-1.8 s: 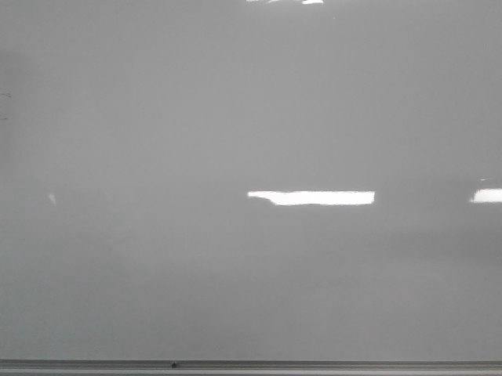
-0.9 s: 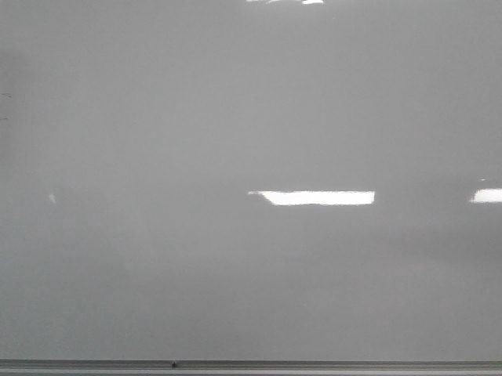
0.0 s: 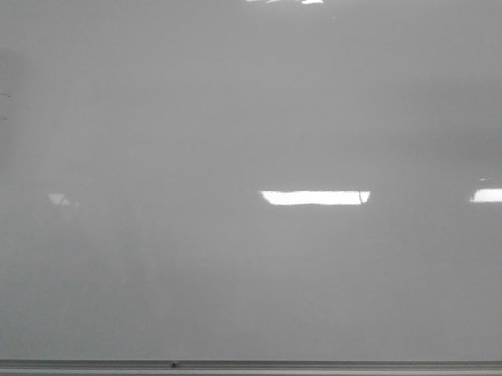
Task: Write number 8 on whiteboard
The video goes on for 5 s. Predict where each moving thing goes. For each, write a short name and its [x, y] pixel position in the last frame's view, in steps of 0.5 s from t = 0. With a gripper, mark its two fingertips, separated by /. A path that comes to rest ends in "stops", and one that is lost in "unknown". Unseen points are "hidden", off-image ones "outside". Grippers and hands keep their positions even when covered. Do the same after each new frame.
black whiteboard marker with taped red magnet: hidden hidden hidden hidden hidden hidden hidden hidden [2, 23] [112, 59] [220, 108]
robot's left gripper: outside outside outside outside outside outside outside outside outside [91, 93]/[93, 99] [182, 157]/[180, 168]
robot's right gripper: outside outside outside outside outside outside outside outside outside outside [478, 107]/[467, 77]

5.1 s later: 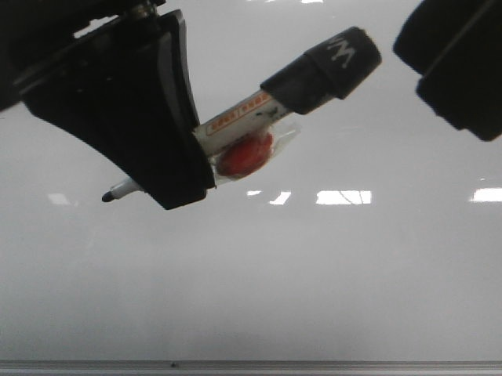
black whiteboard marker with taped red magnet: [246, 121] [259, 121] [272, 121] [285, 121] [457, 38] [422, 34] [402, 73] [382, 111] [355, 98] [330, 89] [376, 104]
robot's left gripper: [190, 162]/[187, 175] [191, 163]/[188, 175] [190, 163]/[187, 176] [151, 83]/[150, 110] outside outside outside outside outside outside outside
robot's right gripper: [438, 83]/[425, 56] [284, 120]/[294, 96] [277, 105]/[283, 96] [317, 102]/[321, 94] [497, 21]/outside [449, 18]/[466, 20] [398, 30]/[414, 31] [394, 91]/[409, 91] [354, 111]/[369, 109] [354, 87]/[369, 87] [433, 103]/[439, 97]

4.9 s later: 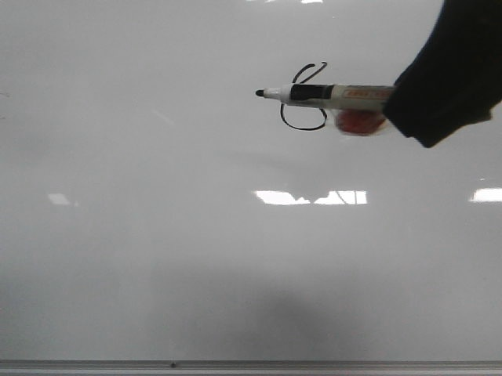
black whiteboard marker with taped red magnet: [357, 100] [457, 121] [460, 123] [462, 124] hidden hidden hidden [2, 97] stops
robot's left gripper: outside [153, 15]/[146, 23] [360, 93]/[379, 121] [385, 118]/[393, 135] [279, 92]/[282, 100] outside outside outside/[12, 131] outside outside outside
robot's right gripper: [399, 108]/[410, 103] outside outside outside outside outside outside outside outside outside outside

